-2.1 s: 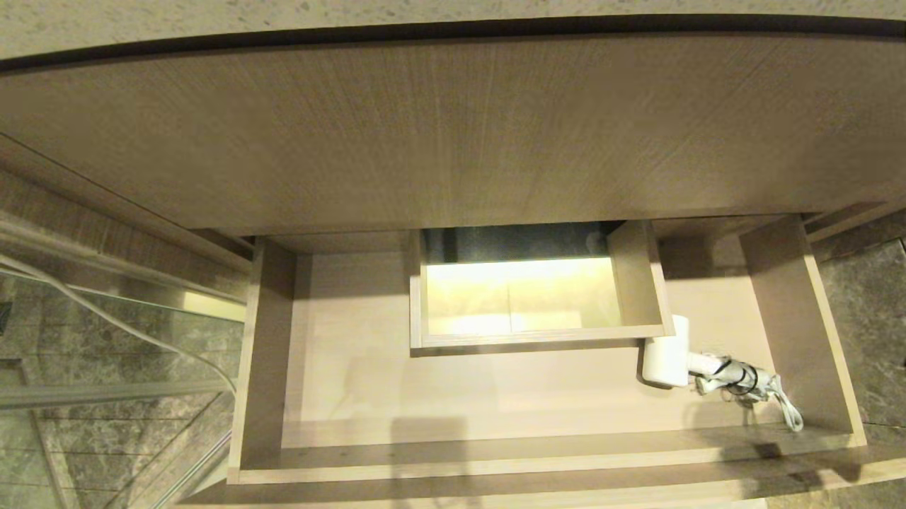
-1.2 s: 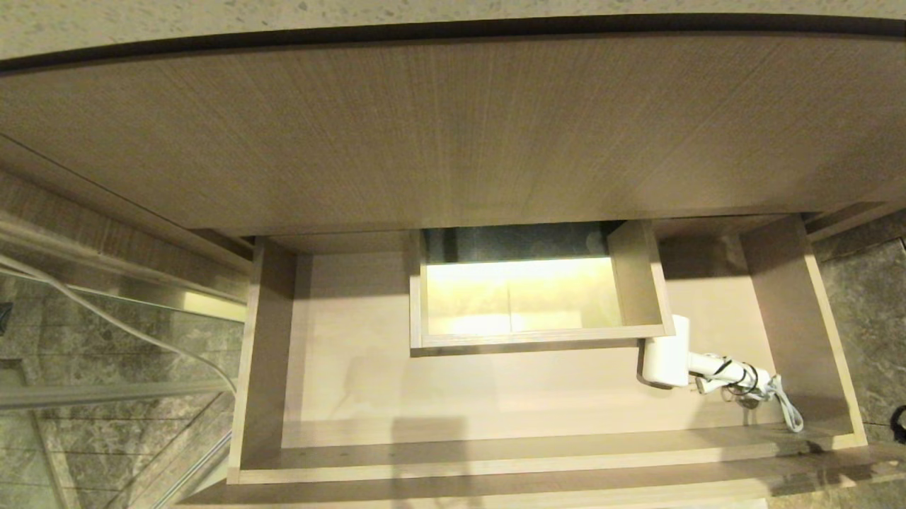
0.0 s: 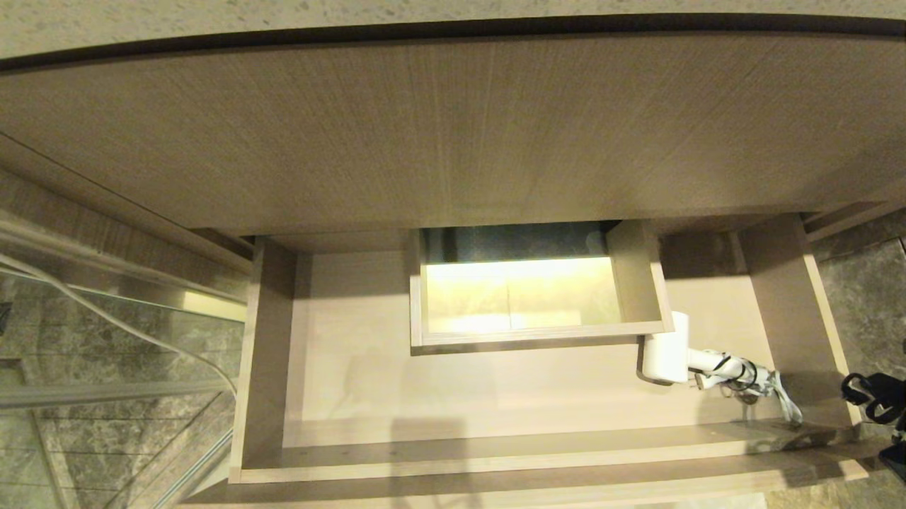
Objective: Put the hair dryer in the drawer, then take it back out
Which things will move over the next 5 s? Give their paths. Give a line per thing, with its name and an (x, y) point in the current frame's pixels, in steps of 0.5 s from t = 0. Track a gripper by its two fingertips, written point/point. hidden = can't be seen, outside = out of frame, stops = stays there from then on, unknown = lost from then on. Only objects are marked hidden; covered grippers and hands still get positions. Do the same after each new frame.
white hair dryer: (704, 362) (700, 346) (687, 296) (679, 261) (671, 226) (669, 215) (670, 219) (671, 223) hidden hidden hidden
wooden drawer: (541, 368) (539, 352) (535, 304) (533, 280) (530, 257) (530, 250) (530, 253) (531, 257) (529, 245) stops
robot's right gripper: outside outside (879, 385)/(881, 384) (851, 332)/(853, 332) (854, 288)/(856, 287) (856, 285)/(858, 284) (849, 277)/(852, 276) (841, 275)/(843, 274) (827, 239)/(829, 239) (823, 260)/(825, 260) (842, 319)/(844, 318)

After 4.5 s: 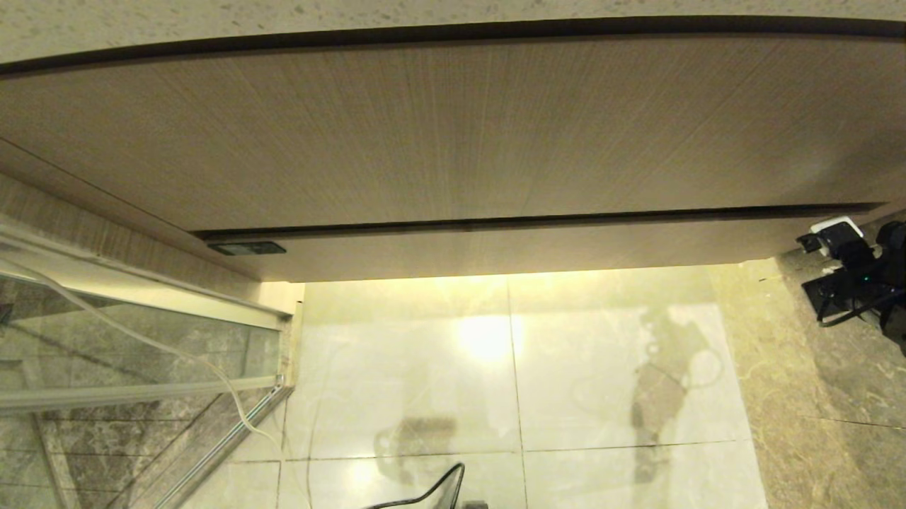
robot's right gripper: (824, 267)/(826, 266) (844, 321)/(845, 320) (830, 329)/(832, 326) (802, 330)/(803, 327) (703, 344)/(715, 280) (605, 344)/(621, 266) (561, 318)/(579, 242) (566, 290)/(580, 220) (573, 294)/(584, 227) (572, 280)/(584, 215) (571, 275)/(583, 211)

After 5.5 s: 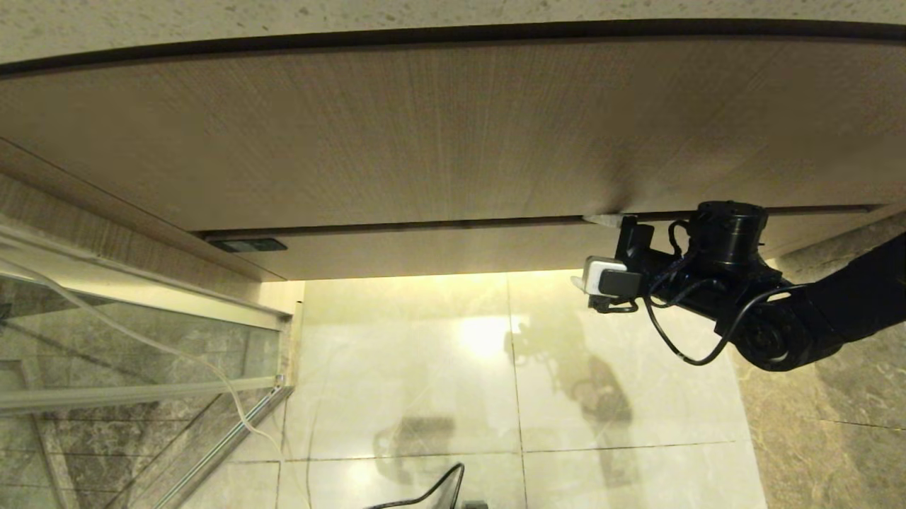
wooden drawer: (529, 239) (529, 239) (529, 239) (529, 239) (529, 239) (529, 239) (529, 239) (529, 239) (529, 243) (529, 248) (530, 261)
robot's right gripper: (571, 273)/(583, 210) (582, 282)/(591, 221) (594, 294)/(601, 231) (603, 310)/(608, 244) (599, 303)/(605, 236) (588, 288)/(597, 220) (578, 279)/(589, 213) (571, 276)/(584, 212) (578, 305)/(584, 241) (583, 317)/(587, 253) (596, 332)/(597, 266)

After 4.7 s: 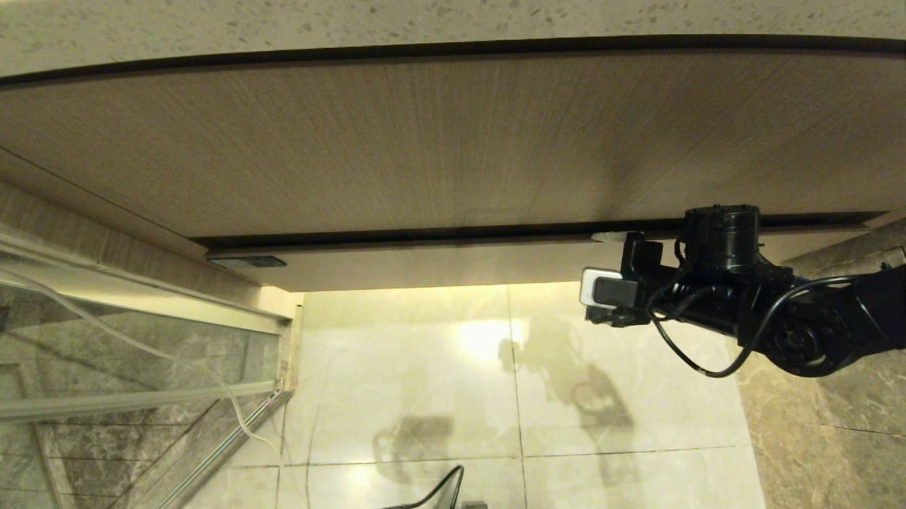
white hair dryer: hidden (672, 234) (679, 260) (674, 241) (675, 244) (677, 254) (681, 271) (688, 299) (695, 327) (701, 350) (704, 365)
wooden drawer: (529, 250) (531, 270) (532, 285) (531, 274) (531, 276) (532, 283) (534, 294) (535, 316) (537, 338) (539, 359) (541, 370)
robot's right gripper: (589, 322)/(592, 257) (599, 333)/(600, 266) (629, 342)/(625, 267) (686, 332)/(690, 245) (691, 319)/(699, 233) (692, 325)/(704, 239) (726, 318)/(734, 271) (827, 309)/(828, 307) (883, 336)/(884, 334) (812, 332)/(813, 330) (773, 341)/(773, 339)

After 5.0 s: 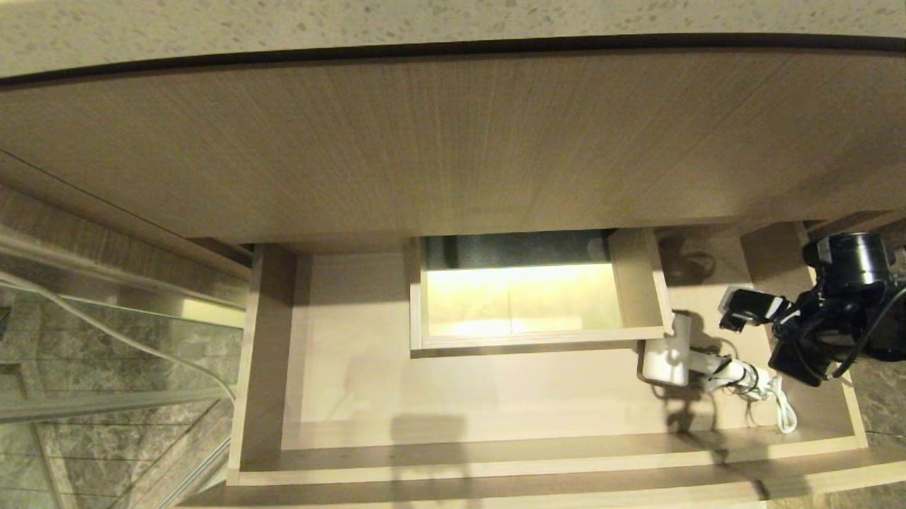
robot's right gripper: (773, 341)/(773, 339) (777, 383)/(777, 382) (754, 390)/(761, 377) (740, 402)/(760, 367) (739, 411)/(763, 368) (734, 417)/(759, 372) (728, 410)/(755, 366) (724, 408)/(752, 365) (732, 393)/(745, 372) (734, 379)/(747, 361) (743, 355)/(744, 354)

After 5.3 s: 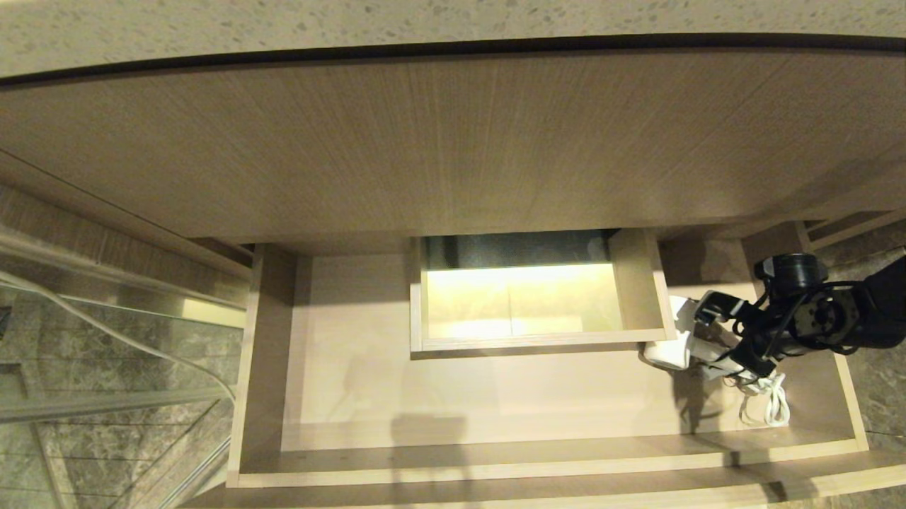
robot's right gripper: (744, 348)/(745, 346) (747, 353)/(749, 350) (742, 374)/(762, 345) (747, 403)/(774, 363) (739, 408)/(770, 366) (733, 409)/(765, 368) (735, 402)/(757, 374) (741, 390)/(753, 374) (750, 370)/(752, 368) (757, 358)/(759, 356) (767, 342)/(768, 339)

